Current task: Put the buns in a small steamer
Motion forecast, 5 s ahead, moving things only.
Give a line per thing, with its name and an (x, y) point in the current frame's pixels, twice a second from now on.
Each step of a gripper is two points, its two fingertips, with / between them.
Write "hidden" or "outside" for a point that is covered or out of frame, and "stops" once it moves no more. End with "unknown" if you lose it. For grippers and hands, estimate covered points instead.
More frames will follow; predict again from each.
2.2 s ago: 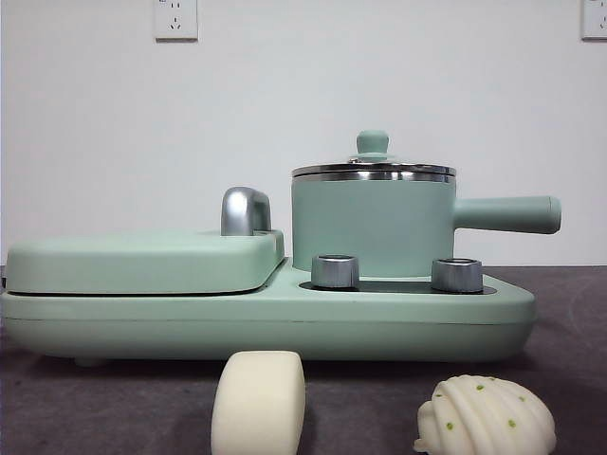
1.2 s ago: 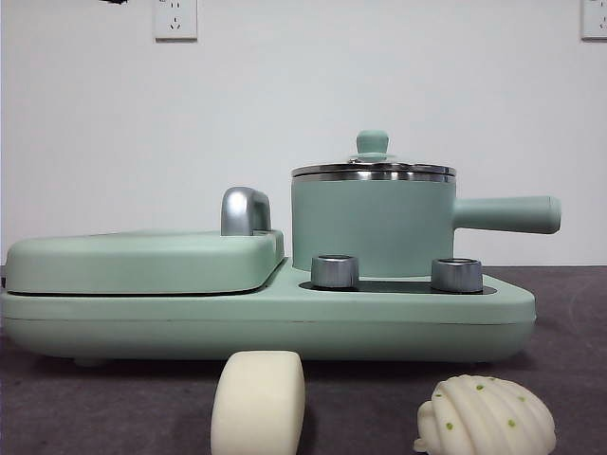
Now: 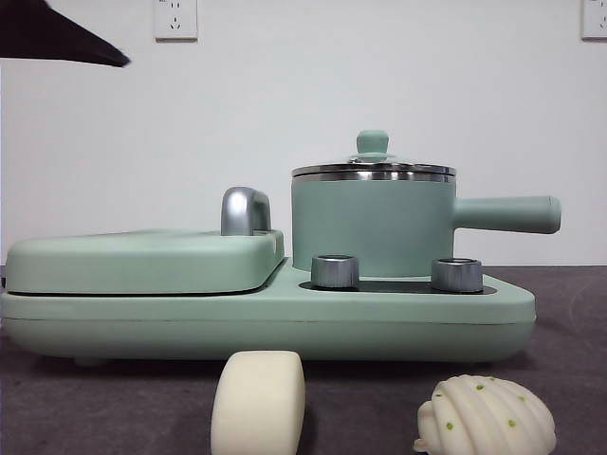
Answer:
glass pot lid with green knob: (374, 160) (374, 160) (374, 160) (374, 160) (374, 160) (374, 160) (374, 130) (292, 118) (207, 113) (163, 117) (164, 117)
left gripper: (129, 63)/(156, 0) (223, 79)/(270, 9) (305, 112)/(366, 59) (347, 144)/(415, 121) (357, 149)/(398, 141) (359, 149)/(388, 145) (359, 112)/(386, 109) (281, 101)/(305, 98) (199, 97)/(221, 95) (155, 101)/(178, 100) (156, 101)/(179, 100)
right gripper: outside outside outside outside outside outside outside outside (319, 83)/(408, 160) (202, 352)/(360, 361) (196, 397)/(319, 395)

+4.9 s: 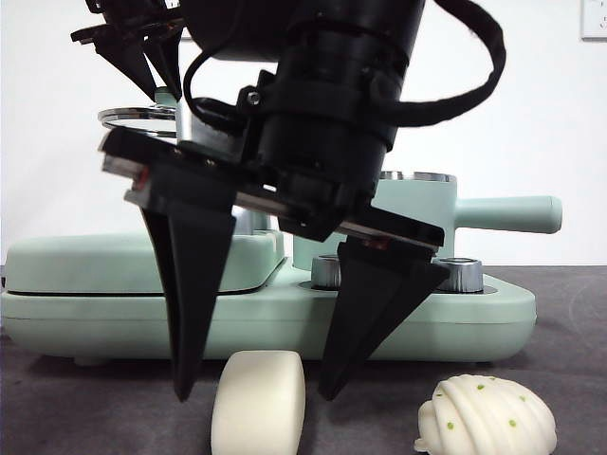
glass pot lid with green knob: (164, 117) (164, 117) (159, 117) (158, 117) (157, 117) (152, 117) stops
plain white steamed bun: (258, 406) (259, 401) (275, 172) (339, 139) hidden hidden hidden hidden hidden hidden hidden
twisted bun with green flecks: (486, 420) (486, 420) (486, 420) (486, 420) (486, 420) (486, 420) (486, 420) (486, 420) (486, 420) (482, 399) (433, 214)
left gripper: (156, 101)/(179, 100) (156, 101)/(179, 100) (151, 102)/(173, 101) (150, 102)/(173, 101) (149, 102)/(172, 102) stops
right gripper: (182, 399)/(327, 398) (231, 387)/(301, 383) (252, 152)/(308, 160) (327, 141)/(361, 150) (329, 186)/(367, 194) (321, 158)/(372, 171) (372, 113)/(433, 133) (449, 97)/(529, 123) (451, 429)/(549, 402) (433, 417)/(529, 388) (397, 213)/(459, 197)

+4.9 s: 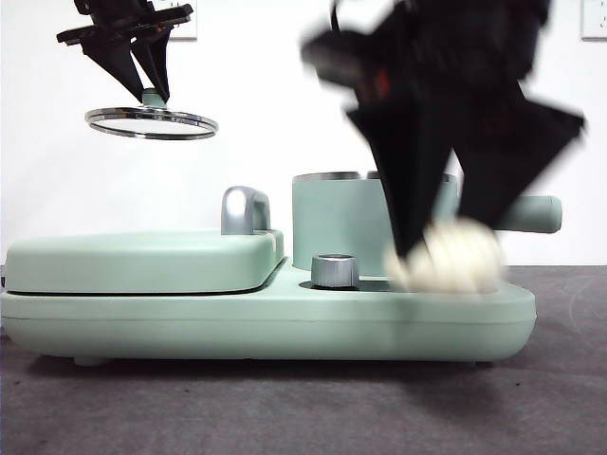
glass pot lid with green knob: (152, 118) (152, 118) (152, 118) (152, 118) (152, 118) (153, 118) (190, 118) (304, 101) (367, 104) (370, 123) (376, 148)
twisted bun with green flecks: (445, 258) (404, 106) hidden hidden hidden hidden hidden hidden hidden hidden hidden
left gripper: (144, 102)/(167, 102) (144, 102)/(167, 102) (144, 102)/(167, 102) (144, 102)/(167, 102) (144, 102)/(167, 102) (146, 102)/(169, 102) (181, 100)/(204, 99) (287, 78)/(315, 74) (349, 80)/(380, 75) (353, 103)/(382, 97) (361, 133)/(388, 128)
right gripper: (403, 257)/(473, 237) (381, 109)/(424, 100) (386, 194)/(416, 192) (378, 200)/(426, 199) (381, 170)/(433, 169) (410, 60)/(466, 66) outside outside outside outside outside

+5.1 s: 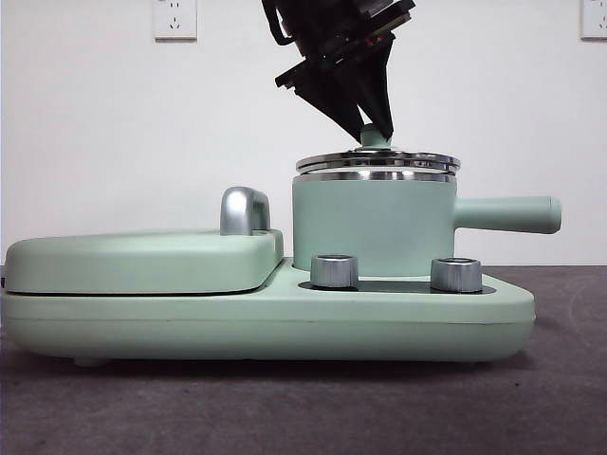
left gripper: (363, 143)/(390, 138) (361, 148)/(387, 143) (356, 154)/(392, 148) outside outside outside outside outside outside outside outside

